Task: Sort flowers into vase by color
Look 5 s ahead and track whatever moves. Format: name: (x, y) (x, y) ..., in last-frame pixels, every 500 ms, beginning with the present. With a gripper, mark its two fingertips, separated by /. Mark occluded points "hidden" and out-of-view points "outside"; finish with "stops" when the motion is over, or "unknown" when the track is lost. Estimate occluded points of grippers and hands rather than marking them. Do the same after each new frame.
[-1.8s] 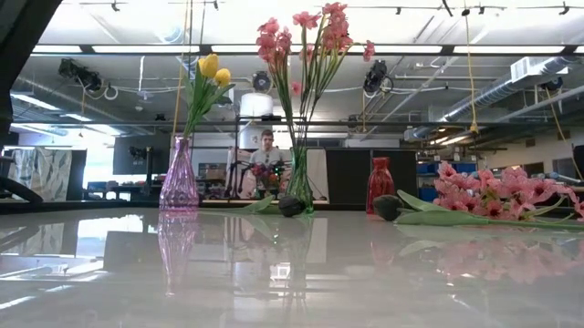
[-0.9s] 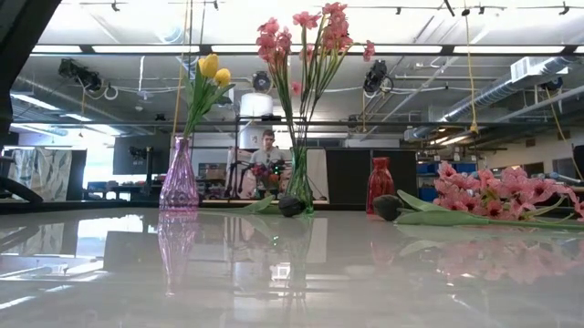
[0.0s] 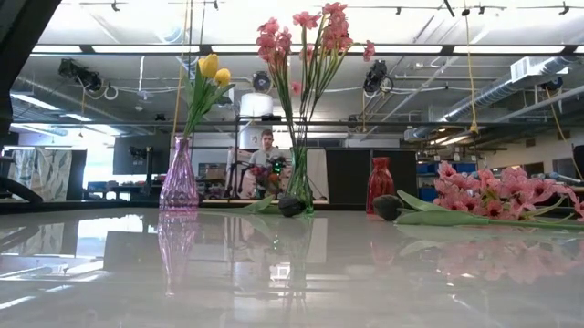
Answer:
black tulip: (447, 5) (447, 5) (444, 8) (444, 11) (448, 12) (452, 16) (448, 17) (434, 15) (404, 15) (400, 18) (396, 39)
robot's right gripper: outside outside outside outside outside outside outside outside outside outside (396, 41)/(399, 43)

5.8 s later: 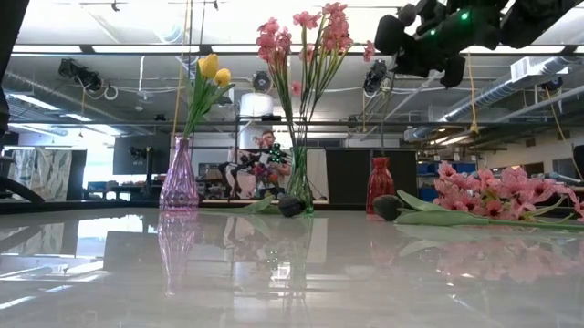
black tulip: (391, 73) (386, 84) (383, 94) (382, 105) (371, 118) (359, 130) stops
robot's right gripper: (388, 68)/(391, 69) (384, 80)/(386, 81) (374, 95)/(378, 97) (374, 96)/(381, 98) (374, 95)/(382, 97) (383, 72)/(391, 74) (380, 38)/(387, 42) (389, 13)/(393, 20) (388, 29)/(388, 39) (421, 112)/(423, 120) (449, 166)/(450, 171)

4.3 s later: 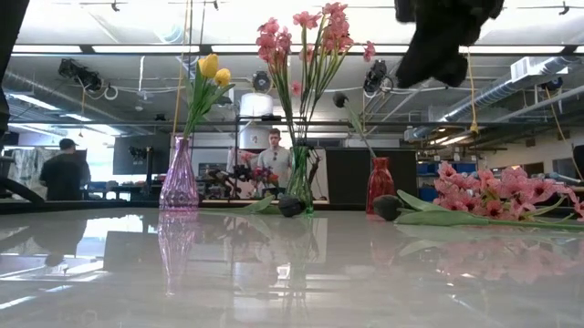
robot's right gripper: (401, 78)/(403, 87) (444, 147)/(445, 153) (457, 193)/(456, 196) (465, 220)/(464, 222) (461, 222)/(461, 222) (466, 222)/(466, 222) (452, 212)/(452, 212) (440, 169)/(441, 171) (446, 173)/(450, 179) (451, 183)/(456, 190) (458, 185)/(459, 190)

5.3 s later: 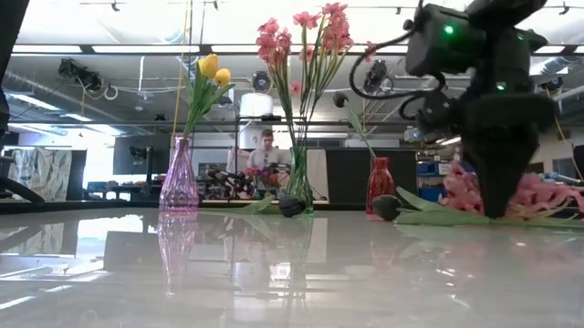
black tulip: (446, 215) (449, 216) (449, 216) (449, 216) (449, 216) (439, 206) (421, 177) (407, 112) (438, 49) (423, 45) (402, 52)
robot's right gripper: (499, 214)/(495, 216) (505, 217)/(498, 221) (488, 212)/(483, 218) (475, 221)/(473, 225) (472, 224)/(470, 227) (477, 226)/(476, 226) (442, 177)/(442, 177) (425, 114)/(425, 114) (436, 50)/(436, 50) (414, 39)/(415, 39) (389, 33)/(389, 33)

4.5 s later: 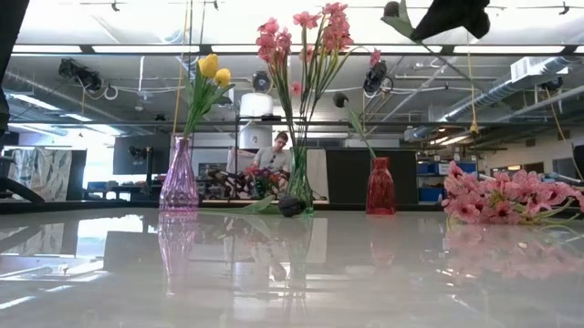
black tulip: (423, 45) (402, 52) (381, 59) (374, 65) (372, 66) (368, 72) (367, 82) (368, 92) (373, 104) (376, 112) (377, 113)
robot's right gripper: (414, 39)/(415, 39) (389, 33)/(389, 33) (371, 48)/(371, 48) (371, 57)/(371, 57) (371, 56)/(371, 57) (361, 64)/(361, 64) (361, 74)/(361, 74) (363, 81)/(363, 81) (370, 101)/(370, 101) (374, 110)/(374, 110) (374, 111)/(374, 111)

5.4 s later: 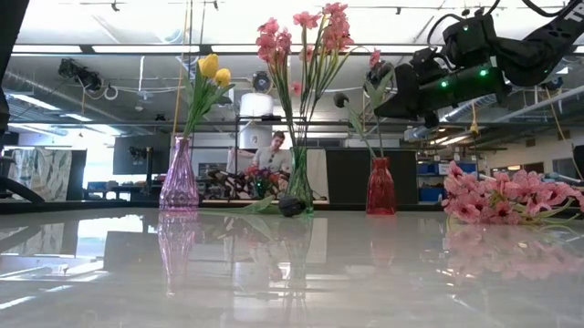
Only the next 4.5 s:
black tulip: (377, 114) (370, 122) (365, 128) stops
robot's right gripper: (373, 110)/(375, 112) (373, 110)/(376, 113) (372, 114)/(378, 118) (371, 112)/(378, 118) (367, 109)/(373, 115) (359, 94)/(362, 104) (370, 54)/(365, 74) (403, 7)/(394, 43) outside/(403, 21) outside/(406, 22)

